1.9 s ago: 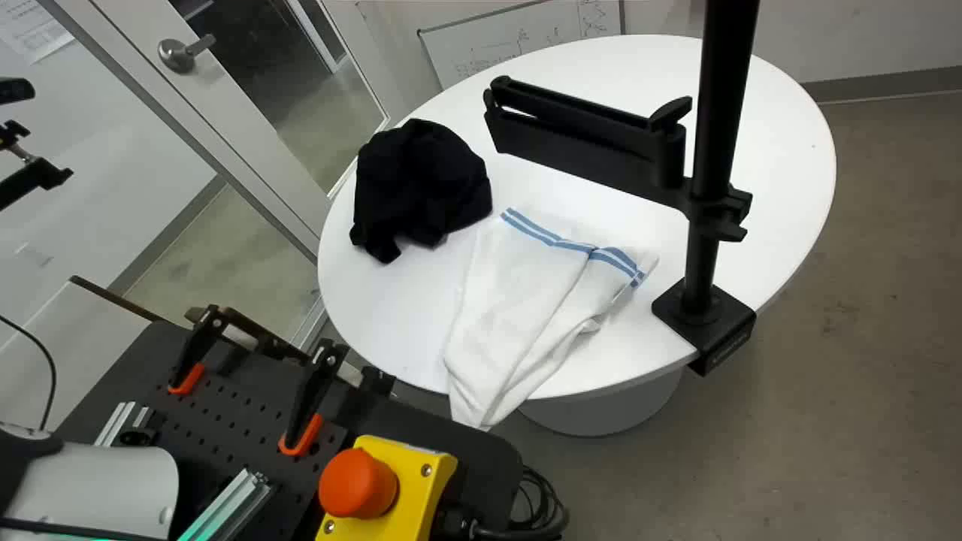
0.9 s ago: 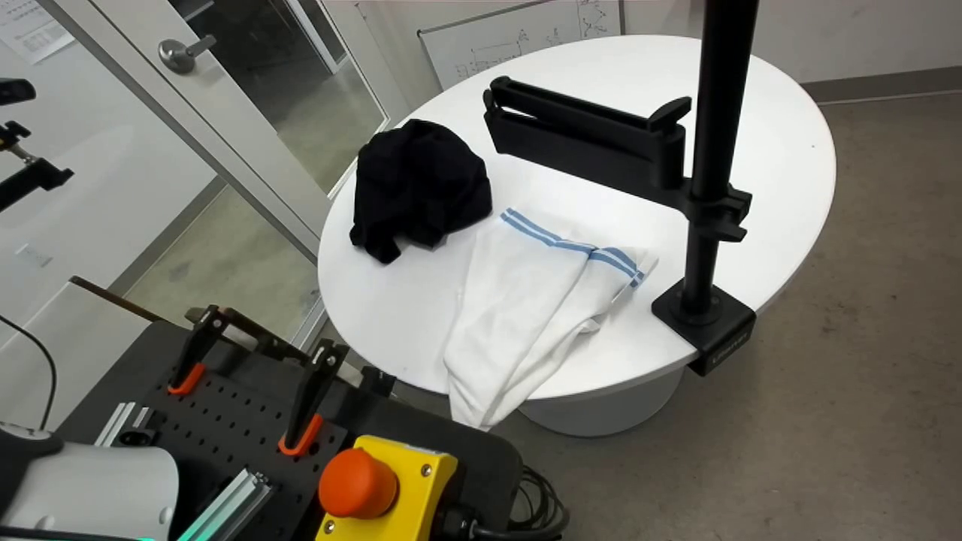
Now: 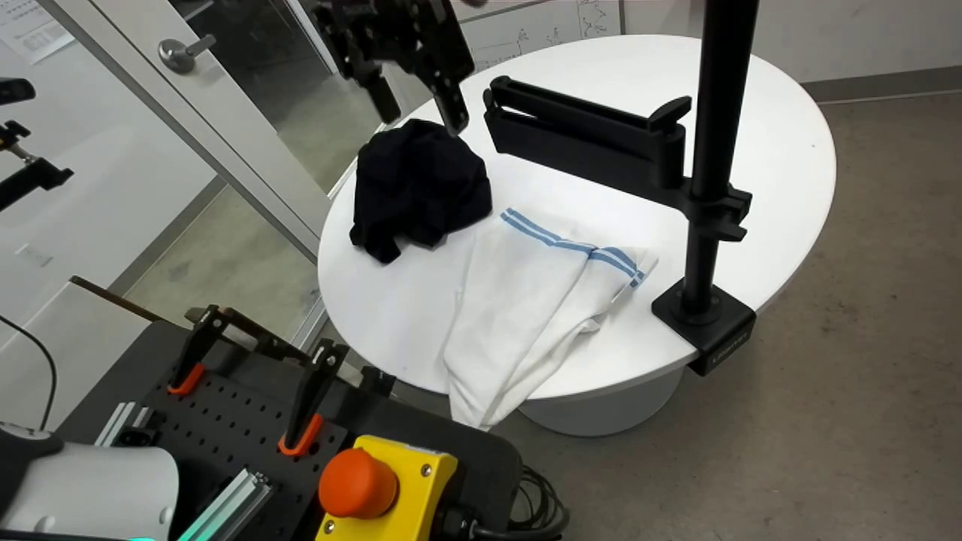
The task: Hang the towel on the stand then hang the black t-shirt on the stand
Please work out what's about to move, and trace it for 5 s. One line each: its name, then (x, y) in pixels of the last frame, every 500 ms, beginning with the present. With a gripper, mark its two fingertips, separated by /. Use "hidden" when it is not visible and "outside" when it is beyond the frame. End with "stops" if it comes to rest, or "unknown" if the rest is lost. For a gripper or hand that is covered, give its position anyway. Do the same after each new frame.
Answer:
gripper: (459, 131)/(397, 122) (483, 180)/(424, 169) (494, 207)/(437, 200) (493, 228)/(437, 228) (504, 228)/(448, 227) (547, 222)/(488, 220) (522, 226)/(467, 227) (497, 231)/(446, 237) (495, 245)/(447, 253) (502, 255)/(466, 261) (498, 265)/(489, 266)

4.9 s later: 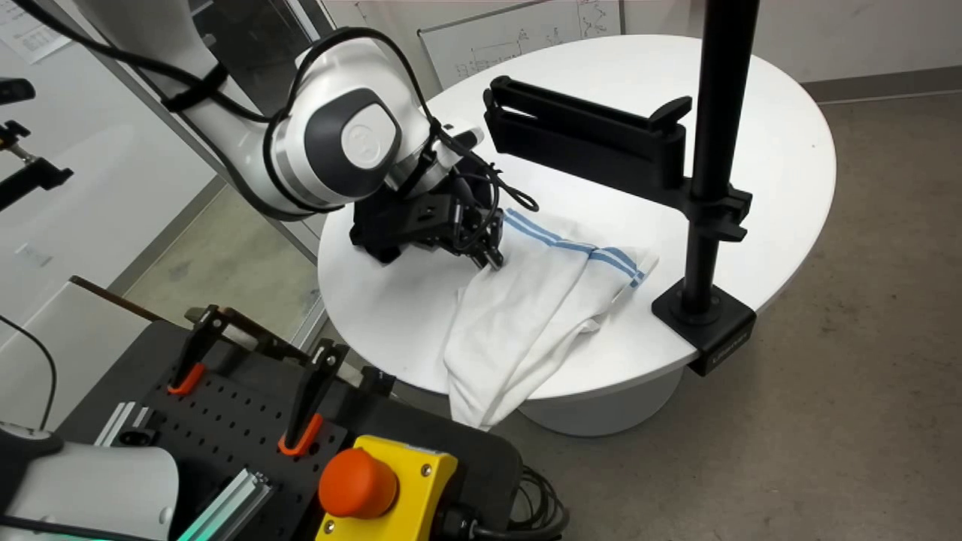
white towel with blue stripes: (532, 304) (535, 305) (534, 302) (524, 302) (497, 279) (454, 198) (477, 172) (499, 147) (538, 153) (561, 169) (564, 189)
gripper: (499, 264)/(486, 266) (500, 267)/(499, 267) (496, 252)/(495, 252) (461, 234)/(460, 234) (426, 170)/(425, 170) (403, 49)/(401, 49) outside outside outside outside outside

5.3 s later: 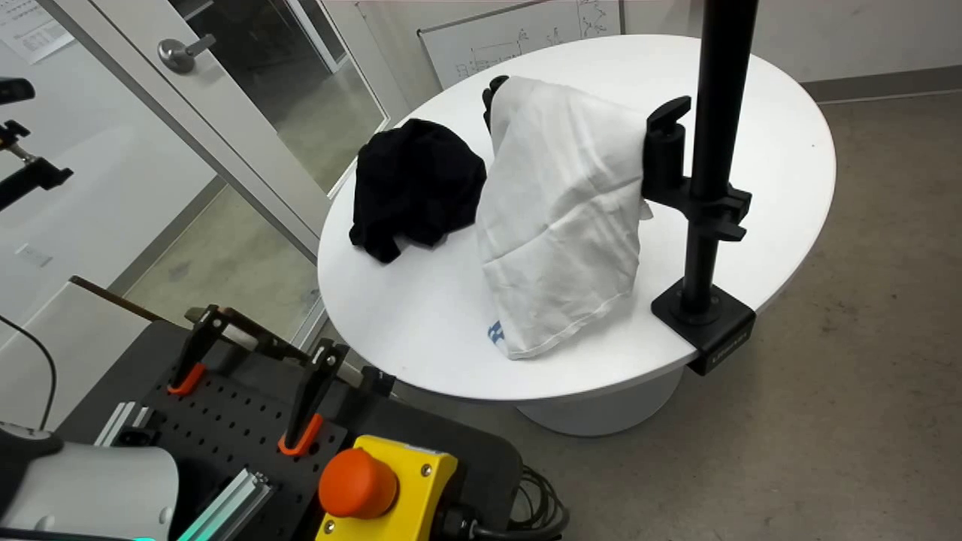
gripper: outside outside outside (413, 77)/(349, 86) (387, 106)/(321, 117) (434, 151)/(371, 156) (407, 147)/(353, 163) (373, 122)/(329, 148) (375, 124)/(338, 150) (392, 145)/(367, 163) (394, 157)/(389, 161)

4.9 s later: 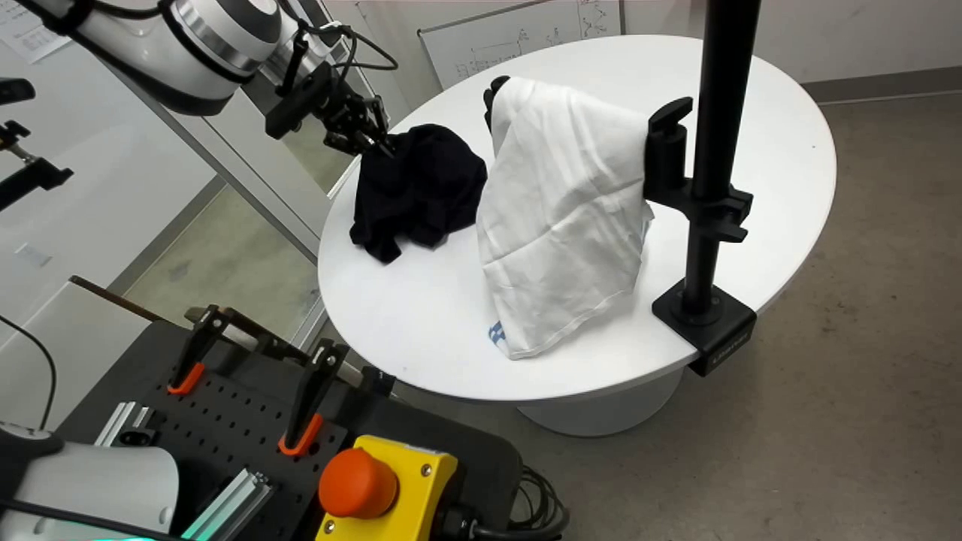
black t-shirt: (419, 188) (419, 185) (409, 171) (389, 142) (384, 102) (421, 78) (496, 52) (557, 50) (634, 55) (644, 60) (647, 79)
gripper: (395, 156)/(385, 163) (391, 151)/(389, 152) (366, 115)/(364, 116) (322, 64)/(320, 66) outside outside outside outside outside outside outside

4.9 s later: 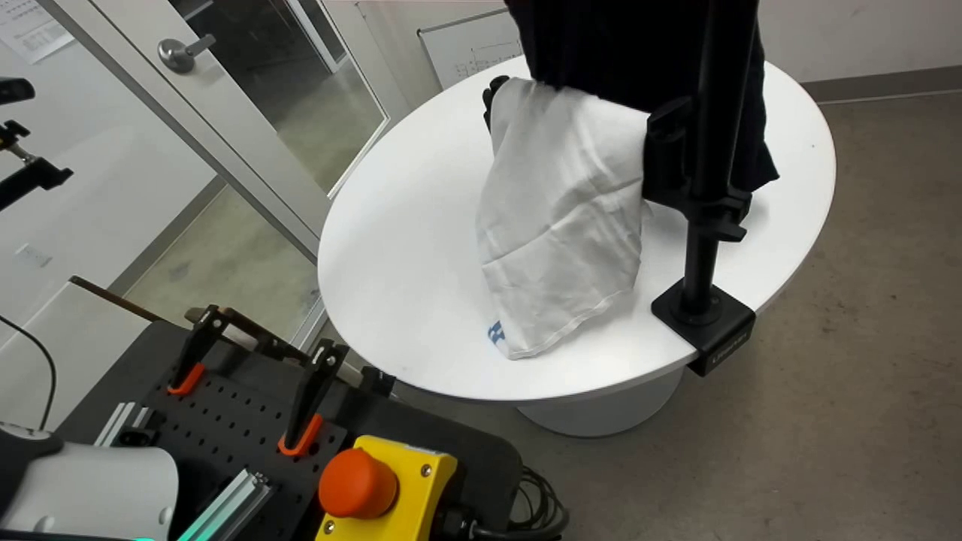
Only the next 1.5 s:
black t-shirt: (655, 80) (591, 73) (527, 94) (476, 134)
gripper: outside outside outside (302, 108)/(298, 112)

